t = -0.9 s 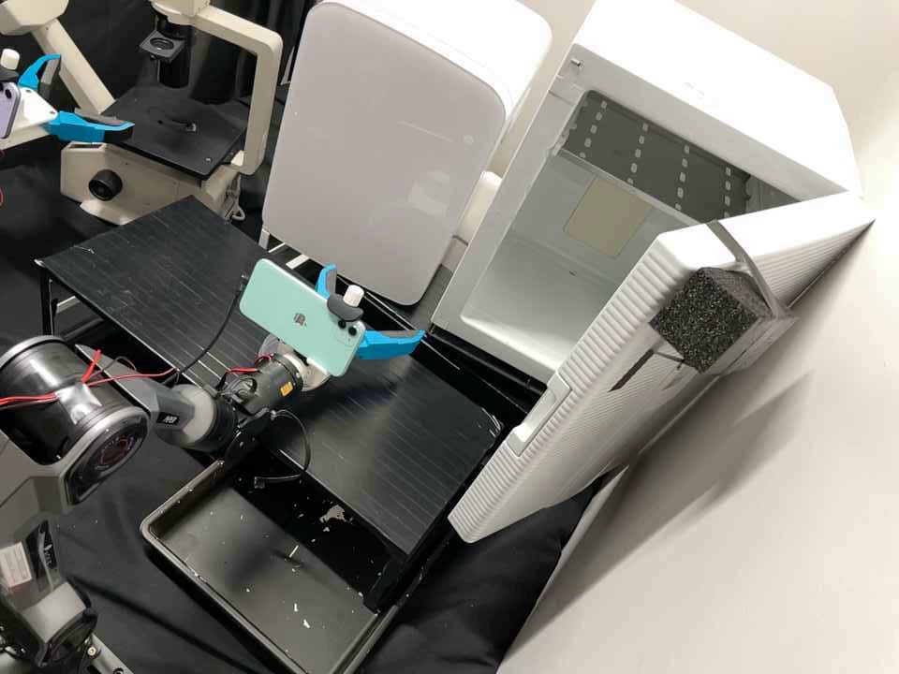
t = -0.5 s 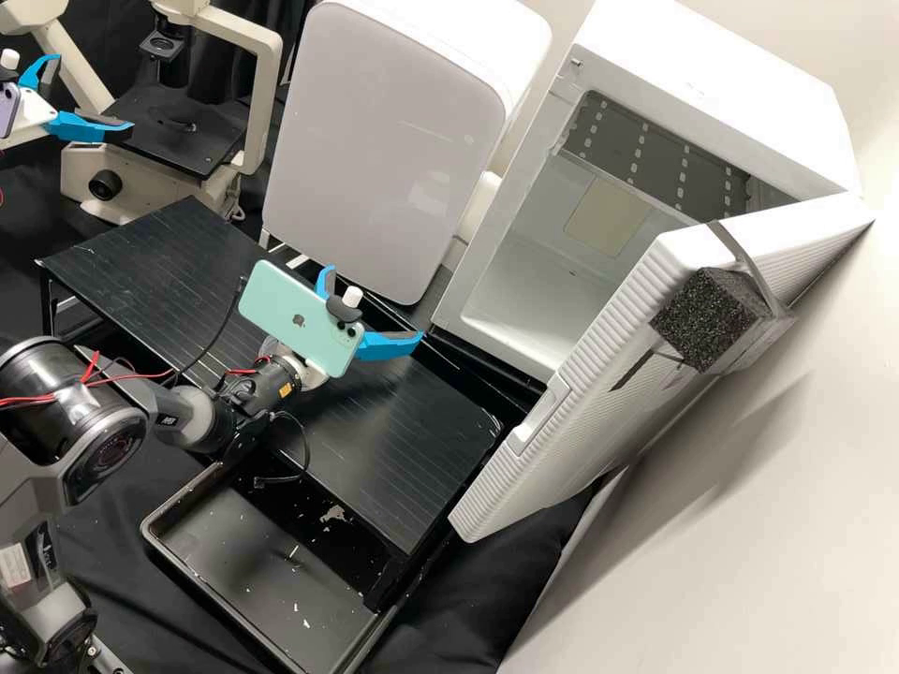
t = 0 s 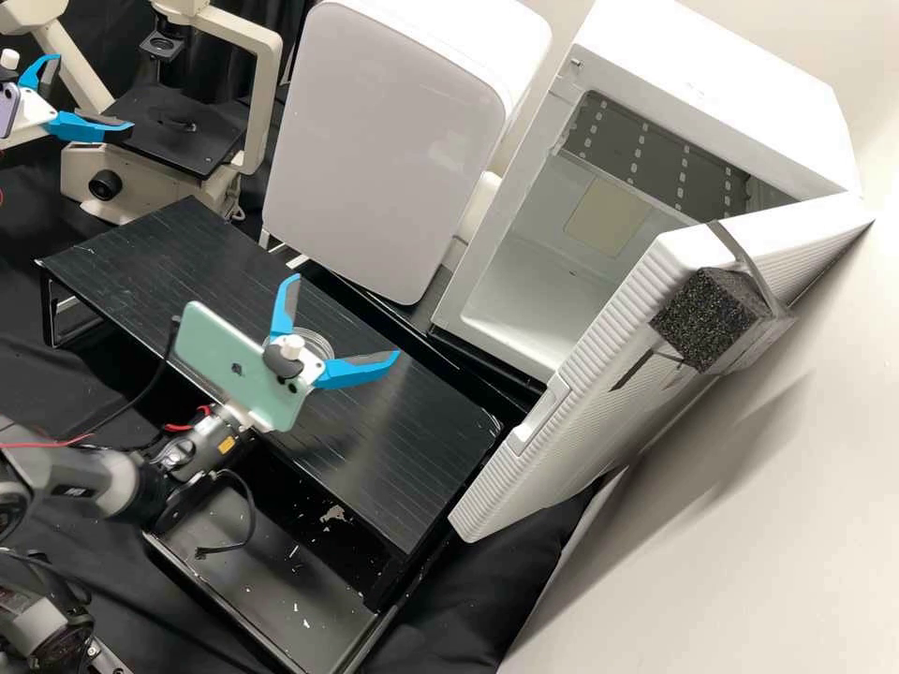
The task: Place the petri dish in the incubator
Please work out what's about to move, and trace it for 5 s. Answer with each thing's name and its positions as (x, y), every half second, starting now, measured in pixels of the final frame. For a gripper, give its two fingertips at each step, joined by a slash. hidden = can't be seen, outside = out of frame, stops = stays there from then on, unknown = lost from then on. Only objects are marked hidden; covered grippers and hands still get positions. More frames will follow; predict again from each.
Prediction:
clear petri dish: (298, 358) (298, 358) (298, 358) (302, 358) (308, 358) (318, 360) (341, 368) (405, 359) (496, 340) (545, 329) (555, 331)
robot's right gripper: (396, 361)/(295, 280) (362, 379)/(258, 305) (355, 391)/(254, 320) (353, 384)/(280, 330) (353, 382)/(280, 329) (355, 381)/(281, 328) (361, 381)/(288, 326) (451, 401)/(387, 331) (547, 391)/(489, 314) (588, 355)/(530, 285) (597, 363)/(542, 298)

